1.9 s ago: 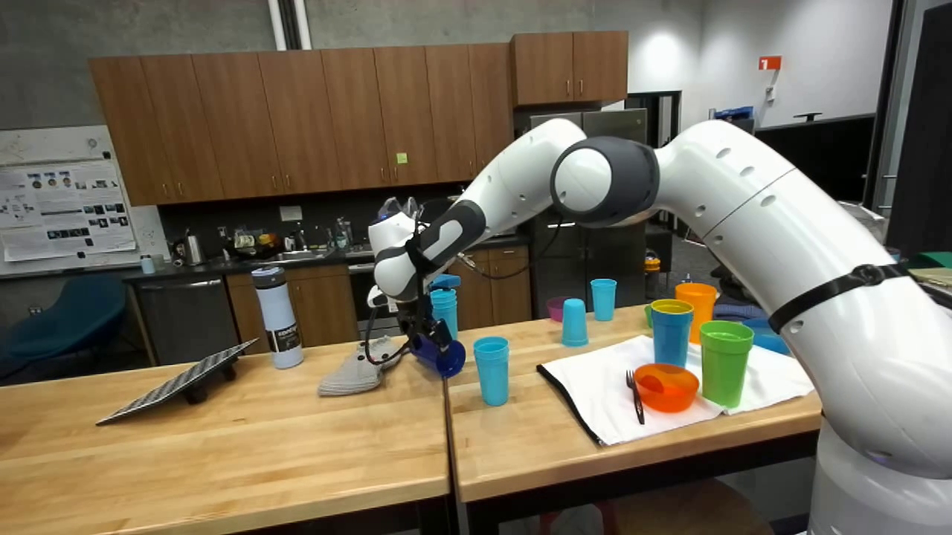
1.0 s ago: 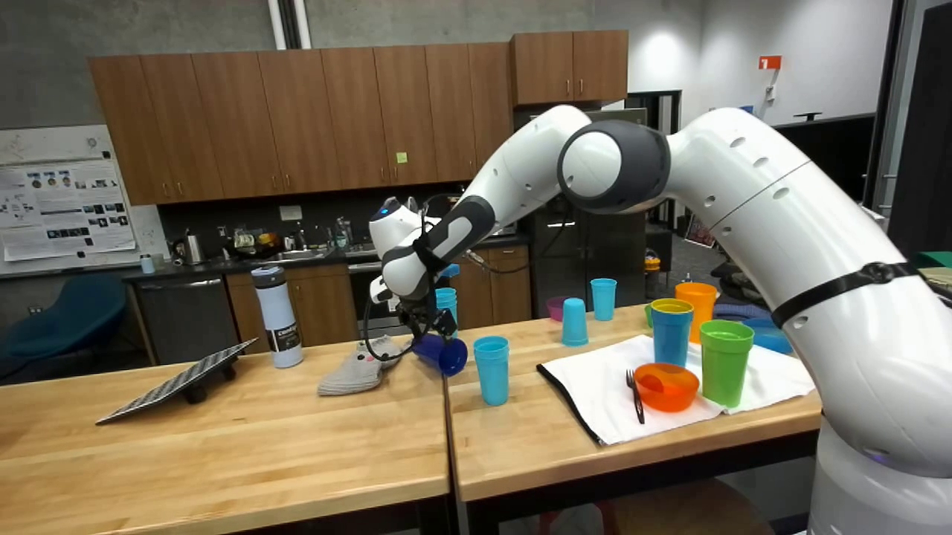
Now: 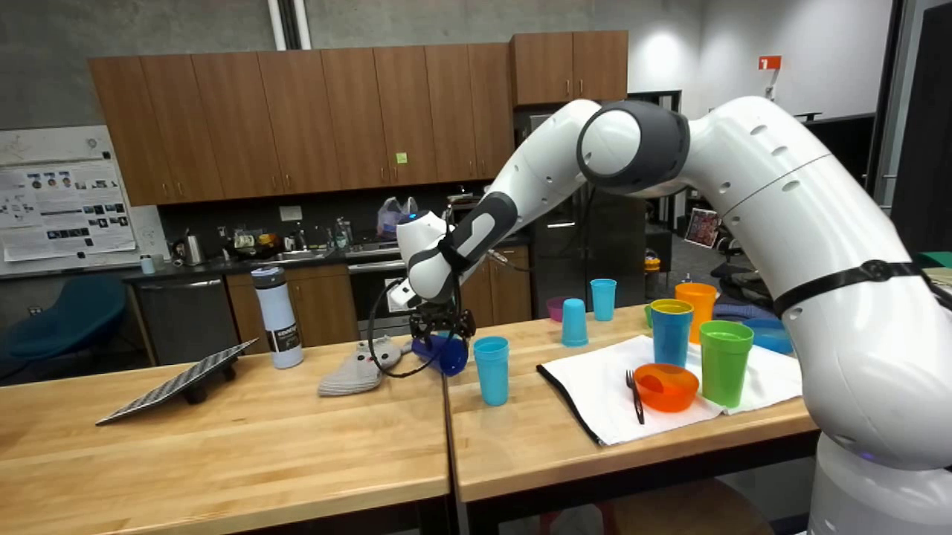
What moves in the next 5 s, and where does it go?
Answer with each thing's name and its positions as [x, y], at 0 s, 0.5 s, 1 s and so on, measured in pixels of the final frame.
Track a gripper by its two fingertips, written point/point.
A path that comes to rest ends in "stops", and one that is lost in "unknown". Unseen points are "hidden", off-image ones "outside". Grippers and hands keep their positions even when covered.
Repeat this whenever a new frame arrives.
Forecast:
dark blue plastic cup: [440, 352] [442, 351] [447, 349] [460, 345] stops
gripper: [432, 349]/[466, 348] [438, 351]/[464, 351] [445, 356]/[454, 355] [448, 355]/[449, 355] [443, 355]/[454, 354] [409, 362]/[436, 366] [427, 355]/[462, 359] [457, 335]/[493, 336] [457, 340]/[492, 341] [458, 341]/[493, 341] [460, 292]/[493, 292]

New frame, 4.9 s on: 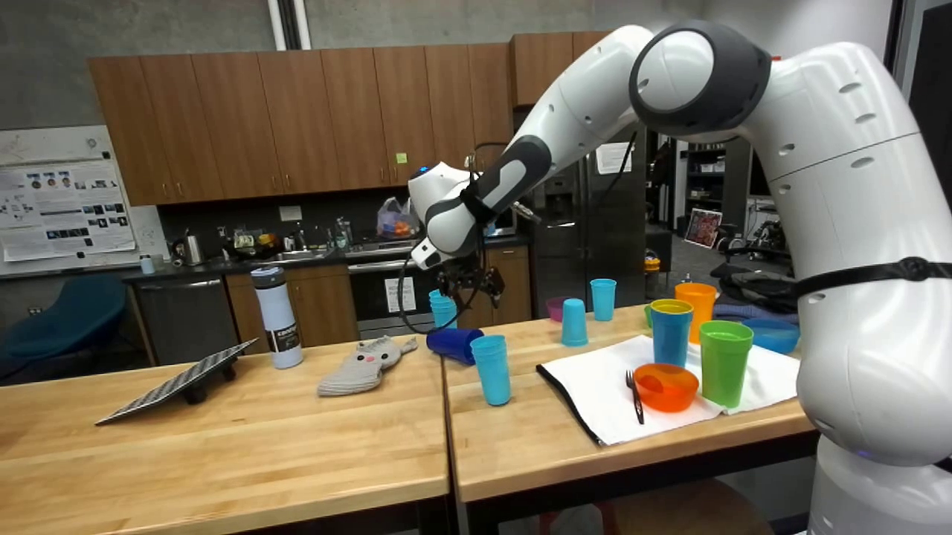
gripper: [463, 306]/[496, 305] [456, 290]/[489, 289] [458, 295]/[491, 294] [450, 315]/[484, 319] [449, 327]/[482, 336] [464, 333]/[497, 342] [473, 330]/[505, 339] [473, 328]/[506, 337] [467, 329]/[500, 336] [461, 332]/[493, 339] [457, 334]/[489, 341]

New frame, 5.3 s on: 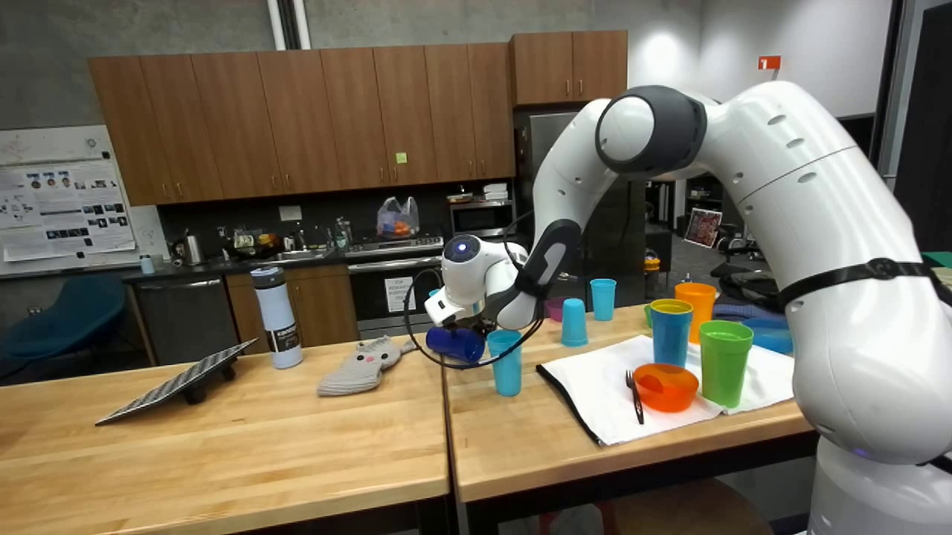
dark blue plastic cup: [457, 343] [462, 343] [476, 345] [475, 344] [467, 338] [460, 329] [464, 301] [451, 301] [408, 311] [376, 320] [367, 324]
gripper: [454, 336]/[483, 342] [459, 340]/[469, 342] [461, 344]/[463, 345] [459, 345]/[460, 346] [442, 344]/[443, 344] [437, 324]/[439, 325] [438, 292]/[440, 293] [433, 295]/[434, 296] [384, 300]/[385, 302] [348, 289]/[349, 291] [348, 289]/[349, 290]

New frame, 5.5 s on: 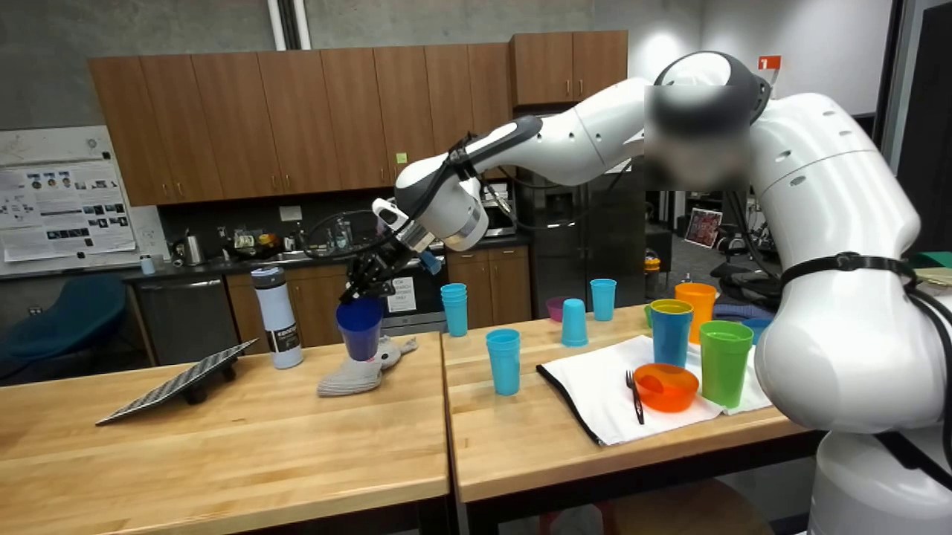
dark blue plastic cup: [360, 328] [360, 346] [360, 363] [357, 374] [355, 378] [356, 381] [364, 384] [379, 386] [378, 406] [367, 415] [360, 420]
gripper: [343, 301]/[344, 303] [338, 313]/[339, 314] [347, 332]/[348, 334] [349, 339]/[349, 341] [352, 342]/[351, 345] [351, 341]/[350, 352] [359, 337]/[357, 361] [387, 323]/[388, 357] [387, 309]/[394, 343] stops

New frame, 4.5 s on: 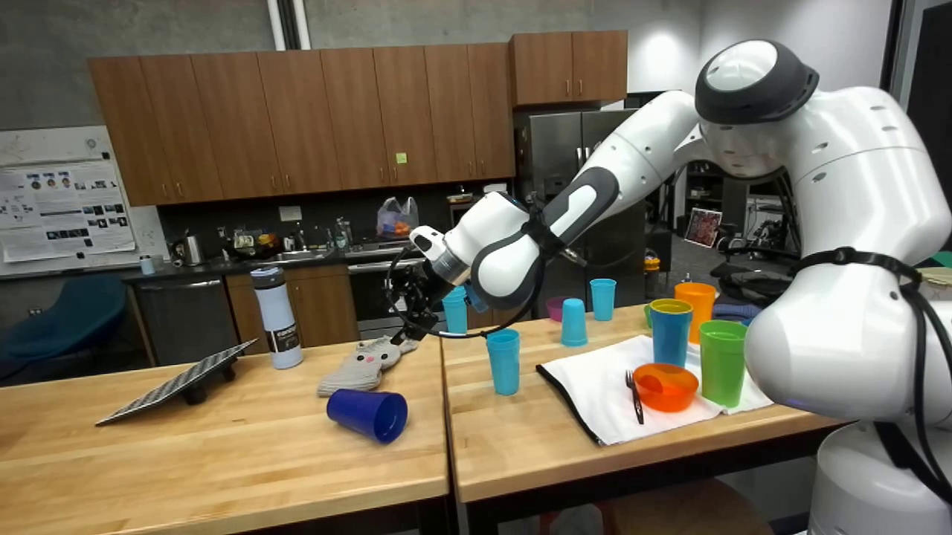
gripper: [384, 309]/[393, 342] [383, 310]/[392, 343] [377, 291]/[385, 323] [379, 288]/[388, 318] [379, 288]/[388, 318] [379, 288]/[388, 318] [378, 287]/[393, 317] [388, 251]/[399, 282] [384, 249]/[389, 281] [404, 275]/[416, 302] [403, 290]/[431, 308]

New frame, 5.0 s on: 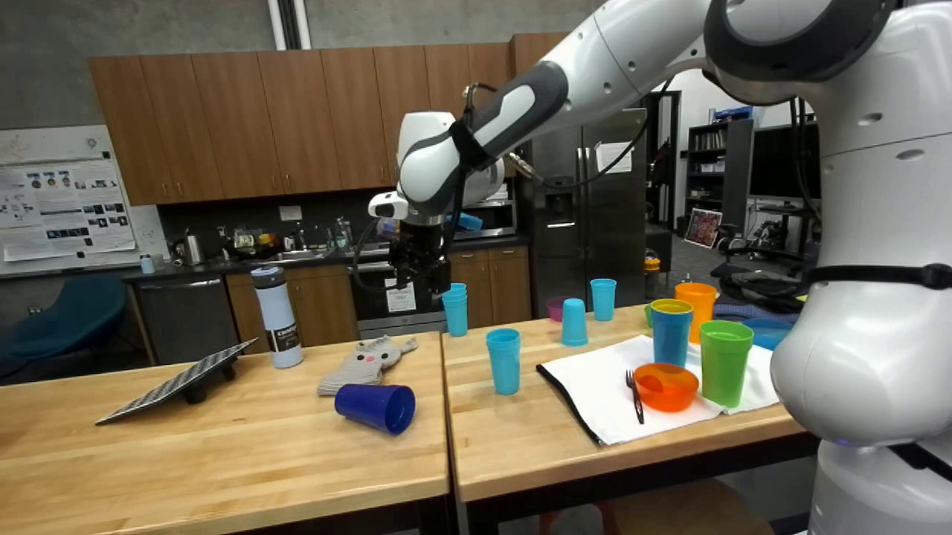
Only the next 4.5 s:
gripper: [403, 290]/[431, 308] [397, 296]/[436, 309] [397, 296]/[436, 309] [451, 299]/[489, 302] [471, 279]/[508, 280] [467, 282]/[504, 279] [471, 286]/[508, 282] [495, 280]/[530, 269] [498, 269]/[530, 259] [470, 256]/[502, 249]

